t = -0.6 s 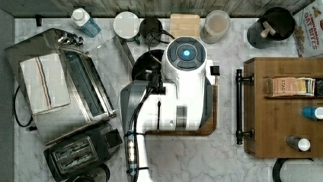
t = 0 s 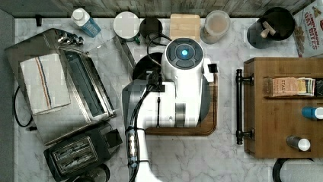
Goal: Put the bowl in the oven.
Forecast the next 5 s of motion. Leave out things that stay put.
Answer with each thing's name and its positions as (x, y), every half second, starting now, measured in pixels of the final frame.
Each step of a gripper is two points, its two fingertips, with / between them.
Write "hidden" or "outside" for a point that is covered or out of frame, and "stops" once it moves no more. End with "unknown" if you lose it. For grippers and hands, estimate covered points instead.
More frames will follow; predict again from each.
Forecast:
black bowl: (153, 73) (139, 74) (125, 74) hidden hidden hidden hidden hidden (77, 92) stops
gripper: (175, 88)/(172, 86) (171, 73)/(166, 72) (153, 72)/(148, 72) (129, 75)/(125, 76) (103, 85)/(99, 86) (91, 82)/(87, 84) (93, 80)/(89, 81) (105, 87)/(91, 89) (109, 81)/(89, 82) (120, 66)/(100, 68) (126, 54)/(104, 54)

